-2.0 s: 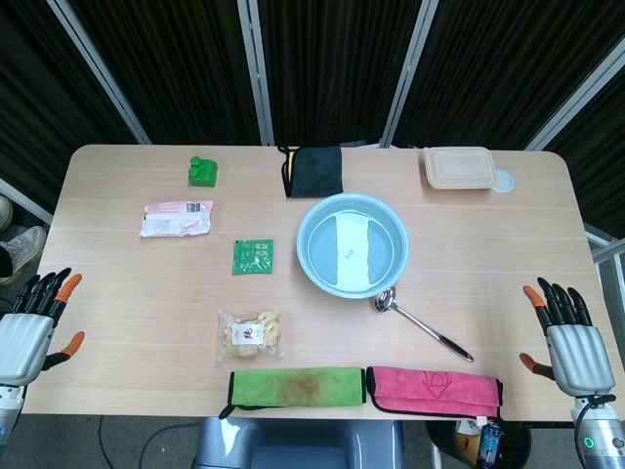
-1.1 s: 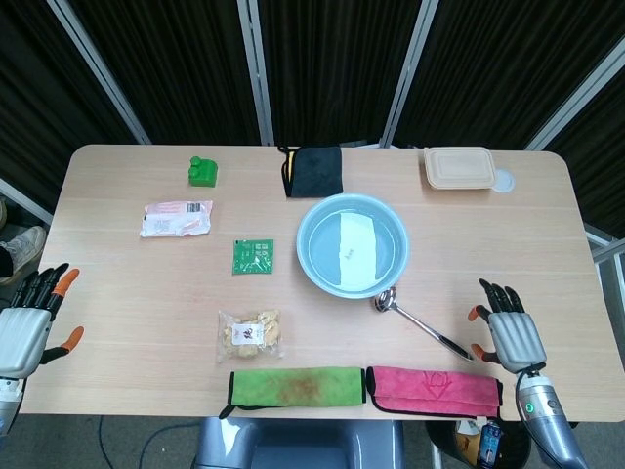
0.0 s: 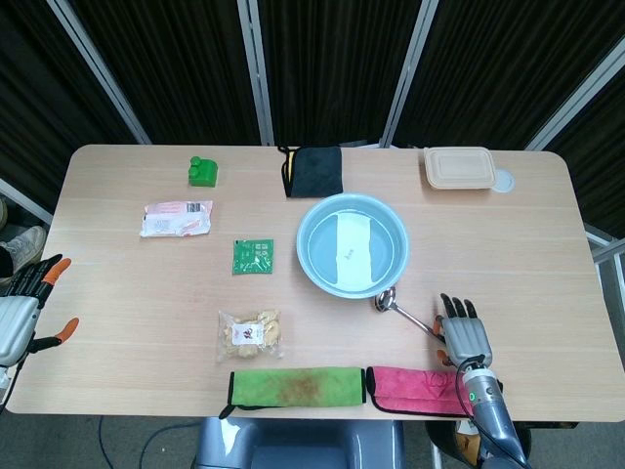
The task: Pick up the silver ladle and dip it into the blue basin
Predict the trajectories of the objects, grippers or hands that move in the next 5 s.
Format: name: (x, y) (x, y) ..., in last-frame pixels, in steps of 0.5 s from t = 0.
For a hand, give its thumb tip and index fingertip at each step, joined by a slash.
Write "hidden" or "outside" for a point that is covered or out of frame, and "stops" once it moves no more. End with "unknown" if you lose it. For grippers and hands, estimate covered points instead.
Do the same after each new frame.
silver ladle: (421, 325) (421, 325) (421, 325) (421, 325) (420, 326) (419, 329) (422, 334) (426, 336) (438, 337) (455, 338) (464, 338)
right robot hand: (439, 353)/(436, 331) (435, 346)/(431, 327) (431, 341)/(428, 324) (429, 338)/(426, 325) (428, 337)/(424, 326) (428, 336)/(424, 328) (428, 337)/(425, 328) (433, 337)/(430, 328) (448, 338)/(444, 329) (466, 341)/(462, 332) (477, 339)/(474, 330)

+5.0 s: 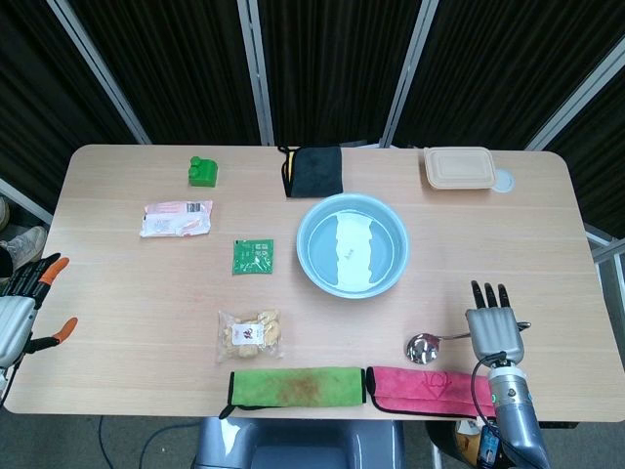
silver ladle: (464, 338) (466, 333) (466, 337) (463, 342) (462, 345) (461, 351) (460, 321) (449, 283) (408, 264) (374, 264) (361, 259)
left robot hand: (75, 320)/(66, 260) (74, 320)/(66, 260) (77, 320)/(69, 261) (78, 321)/(70, 261) (77, 322)/(69, 262) (79, 324)/(71, 264) (84, 327)/(79, 267) (84, 326)/(79, 267) (80, 321)/(73, 262) (77, 319)/(69, 259) (72, 314)/(62, 255)
right robot hand: (477, 339)/(474, 330) (478, 335)/(476, 327) (480, 339)/(477, 330) (479, 344)/(476, 336) (479, 350)/(474, 342) (478, 357)/(473, 348) (486, 328)/(484, 319) (478, 290)/(477, 280) (436, 269)/(435, 259) (401, 265)/(398, 256) (388, 257)/(386, 249)

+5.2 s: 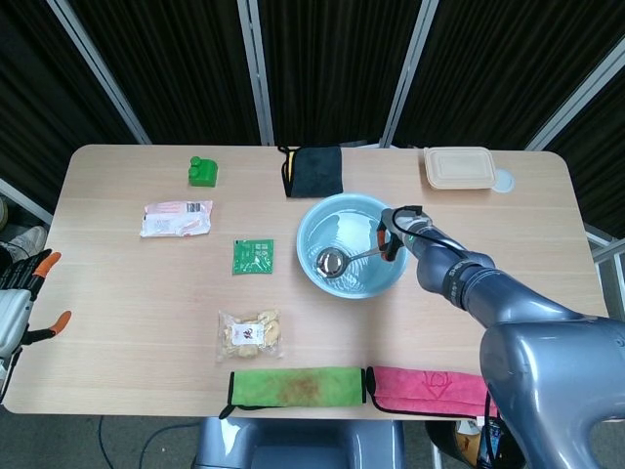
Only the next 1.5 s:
robot's right hand: (383, 235) (392, 236) (395, 239) (396, 227)

